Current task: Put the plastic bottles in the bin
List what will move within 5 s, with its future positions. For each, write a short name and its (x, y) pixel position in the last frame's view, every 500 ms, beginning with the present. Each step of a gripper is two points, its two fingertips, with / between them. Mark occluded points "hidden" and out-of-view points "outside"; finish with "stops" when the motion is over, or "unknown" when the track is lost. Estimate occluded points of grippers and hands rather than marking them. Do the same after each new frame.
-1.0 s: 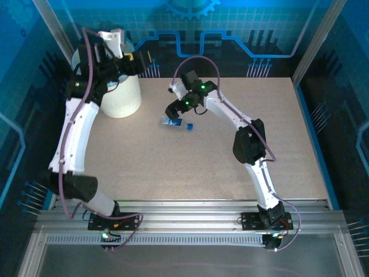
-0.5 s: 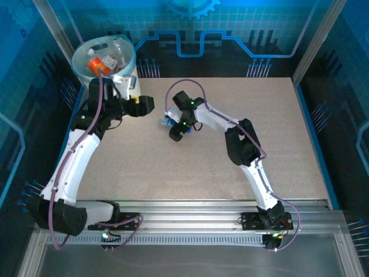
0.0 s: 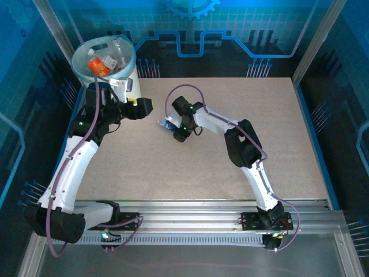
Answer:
clear plastic bottle with blue cap: (172, 128) (171, 126) (171, 126) (169, 122) (159, 102) (147, 107) (143, 116) (139, 123) (137, 120) (123, 101) (105, 64)
robot's left gripper: (136, 101)/(151, 102) (133, 92)/(149, 93) (129, 90)/(146, 93) (127, 92)/(145, 95) (137, 96)/(152, 97) (134, 99)/(146, 107) (130, 102)/(142, 111) (135, 107)/(142, 117) (134, 106)/(140, 113) (114, 91)/(124, 91) (88, 54)/(100, 48)
robot's right gripper: (179, 138)/(184, 132) (178, 126)/(182, 121) (178, 137)/(185, 128) (182, 138)/(184, 135) (171, 121)/(173, 118) (162, 127)/(163, 124) (158, 137)/(158, 134) (157, 145)/(156, 141) (157, 148)/(156, 136) (159, 140)/(166, 121) (148, 119)/(159, 100)

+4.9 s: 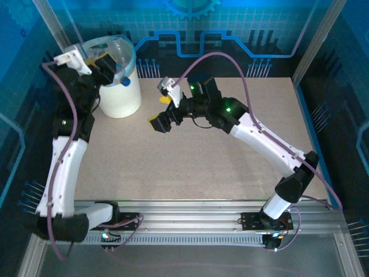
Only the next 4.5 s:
clear plastic bottle with blue cap: (108, 68) (99, 57) (102, 57) (105, 57) stops
robot's left gripper: (95, 59)/(107, 54) (84, 46)/(96, 39) (88, 52)/(103, 42) (83, 38)/(96, 29) (89, 41)/(102, 33) (102, 83)/(119, 81) (116, 130)/(134, 128) (115, 133)/(132, 130) (115, 129)/(134, 127) (117, 129)/(136, 128)
robot's right gripper: (150, 121)/(160, 102) (147, 119)/(159, 102) (150, 118)/(163, 102) (153, 118)/(165, 103) (160, 112)/(174, 98) (218, 98)/(238, 96) (243, 128)/(264, 130) (236, 135)/(255, 131) (237, 131)/(256, 128) (237, 131)/(256, 128)

